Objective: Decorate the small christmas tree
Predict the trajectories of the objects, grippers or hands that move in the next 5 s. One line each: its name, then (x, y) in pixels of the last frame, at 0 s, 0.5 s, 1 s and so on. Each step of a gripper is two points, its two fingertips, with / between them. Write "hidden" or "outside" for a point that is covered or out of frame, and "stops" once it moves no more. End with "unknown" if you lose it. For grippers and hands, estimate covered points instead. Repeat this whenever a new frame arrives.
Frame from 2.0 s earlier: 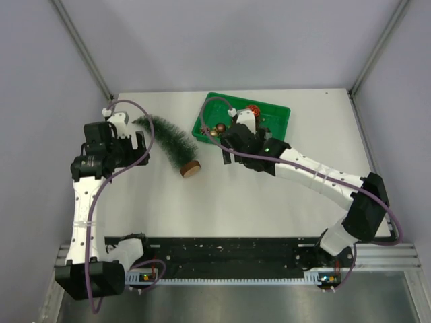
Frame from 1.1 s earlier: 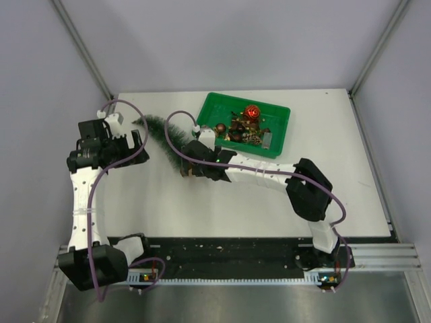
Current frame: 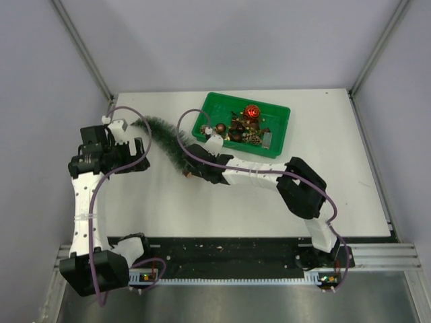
small christmas tree: (172, 145) (194, 197) (202, 209) (202, 209) (202, 209) (205, 201) (208, 194) (206, 183) (209, 169) (222, 167) (241, 177)
robot's left gripper: (125, 167)/(148, 165) (127, 168)/(150, 165) (130, 169)/(152, 167) (131, 170)/(154, 167) (132, 171)/(154, 168) (129, 171)/(152, 168) (126, 172)/(150, 168) (130, 171)/(152, 167) (132, 170)/(154, 166) stops
robot's right gripper: (189, 165)/(200, 168) (236, 193)/(242, 195) (249, 199)/(263, 203) (206, 223)/(213, 199) (187, 236)/(185, 213) (183, 214)/(183, 213) (195, 188)/(195, 188) (210, 182)/(210, 182) (209, 165)/(209, 165) (242, 160)/(242, 160) (242, 172)/(242, 172)

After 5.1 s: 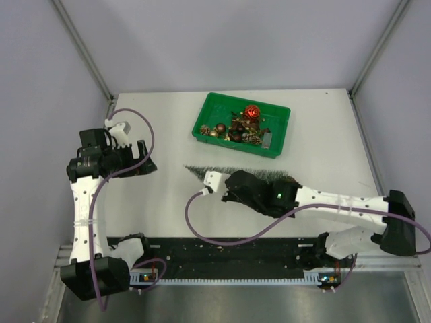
small christmas tree: (246, 180) (242, 192) stops
wire light string with battery box: (261, 136) (261, 136) (261, 136) (261, 136) (261, 136) (261, 137) (260, 136) (245, 133) (232, 140) (234, 154) (237, 157)
brown and gold ribbon garland: (244, 126) (244, 126) (244, 126) (244, 126) (244, 126) (244, 127) (244, 126) (238, 126) (232, 129) (233, 135) (235, 149)
robot's left gripper: (133, 171)/(155, 168) (133, 169)/(155, 166) (137, 168)/(157, 164) (137, 169)/(158, 166) (137, 172)/(158, 170) (135, 174)/(157, 173) (134, 174)/(156, 173) (147, 161)/(168, 165) (182, 133)/(201, 145) (193, 118)/(212, 131) (207, 126)/(224, 140)
robot's right gripper: (233, 182)/(233, 182) (207, 195)/(213, 180) (229, 109)/(244, 102) (227, 131)/(237, 127) (226, 134)/(234, 131) (223, 137)/(227, 135) (225, 126)/(225, 126) (228, 94)/(228, 94) (229, 89)/(229, 89) (235, 86)/(235, 86) (239, 84)/(239, 84)

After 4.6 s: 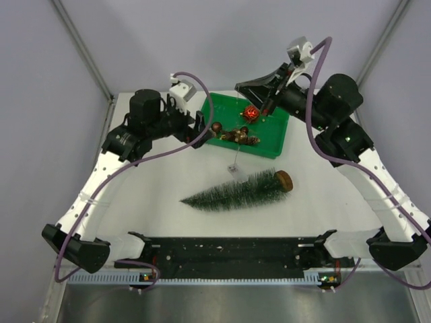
wire light string with battery box: (236, 156) (237, 157) (238, 158) (245, 158) (250, 174) (247, 165) (247, 173) (243, 172) (252, 180) (236, 187) (213, 193)
brown and gold ribbon garland: (234, 136) (235, 152) (235, 168) (229, 176) (230, 177) (230, 177) (230, 177) (222, 174) (216, 178) stops
robot's left gripper: (194, 121)/(213, 134) (214, 129)/(229, 143) (227, 134)/(239, 146) (219, 117)/(219, 117) (200, 134)/(210, 148) (219, 147)/(224, 168) (225, 151)/(227, 159) (213, 125)/(213, 125) (168, 82)/(168, 82) (155, 110)/(155, 110) (143, 142)/(143, 142)
robot's right gripper: (235, 86)/(235, 86) (239, 83)/(239, 83) (242, 70)/(242, 70) (247, 94)/(247, 94) (254, 100)/(254, 100) (253, 102)/(253, 102) (251, 105)/(251, 105) (257, 121)/(257, 121) (275, 144)/(275, 144) (275, 157)/(275, 157) (256, 179)/(256, 179)

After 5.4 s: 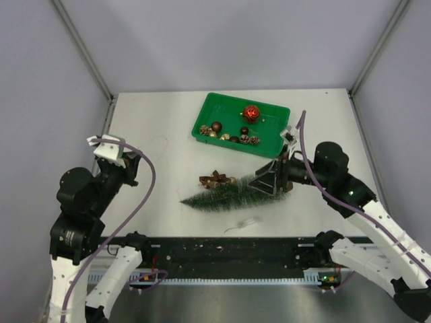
brown and gold ribbon garland: (215, 180) (215, 180) (215, 184) (222, 166) (231, 142) (246, 118) (264, 106) (263, 121) stops
small gold bauble: (232, 180) (232, 180) (231, 186) (234, 180) (238, 169) (241, 162) (241, 162) (242, 163) (242, 165) (246, 170) (250, 175)
robot's left gripper: (141, 151)/(141, 151) (148, 149)/(148, 149) (151, 150)/(151, 150) (149, 150)/(149, 150) (148, 150)/(148, 150) (148, 150)/(148, 150) stops
robot's right gripper: (248, 182)/(255, 172) (229, 166)/(242, 159) (224, 185)/(237, 176) (227, 174)/(227, 174) (232, 136)/(232, 136) (252, 95)/(252, 95) (253, 90)/(273, 90) (234, 150)/(253, 144) (236, 165)/(251, 160) (238, 157)/(242, 156) (231, 141)/(244, 136)

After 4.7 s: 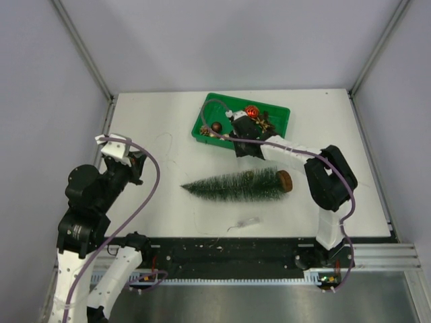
small christmas tree: (241, 185) (241, 185) (244, 201) (246, 204) (246, 204) (246, 204) (246, 210) stops
wire light string with battery box: (215, 205) (215, 205) (207, 215) stops
small gold bauble: (249, 175) (251, 175) (256, 179) (258, 181) (258, 179) (259, 179) (260, 180) hidden hidden hidden (265, 137)
robot's right gripper: (237, 151)/(240, 150) (241, 156)/(256, 151) (250, 175)/(267, 170) (251, 179)/(267, 175) (252, 176)/(260, 174) (248, 158)/(263, 154) (256, 187)/(272, 183) (255, 184)/(265, 181) (254, 180)/(261, 178) (253, 132)/(261, 131) (256, 131)/(274, 130)

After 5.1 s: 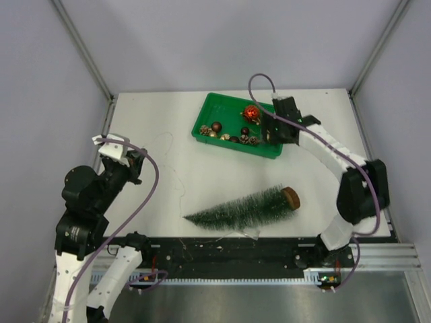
small christmas tree: (246, 210) (246, 210) (246, 210) (240, 207) (234, 185) (237, 180) (237, 179) (238, 173) (247, 171) (232, 188) (260, 170)
wire light string with battery box: (205, 217) (205, 217) (205, 217) (205, 217) (205, 217) (205, 217) (205, 216) (206, 212) (207, 200) (212, 195) (216, 192)
robot's left gripper: (145, 150)/(145, 150) (146, 148)/(146, 148) (145, 147)/(145, 147) (145, 148)/(145, 148) (144, 148)/(144, 148) (144, 148)/(144, 148) (144, 148)/(144, 148) (145, 135)/(145, 135) (144, 103)/(144, 103) (169, 60)/(169, 60) (172, 66)/(172, 66)
robot's right gripper: (263, 141)/(281, 140) (280, 189)/(296, 191) (286, 192)/(298, 195) (284, 203)/(290, 204) (268, 192)/(280, 196) (278, 185)/(289, 189) (277, 187)/(285, 189) (279, 183)/(283, 184) (296, 180)/(301, 180) (286, 194)/(290, 194) (310, 178)/(316, 179)

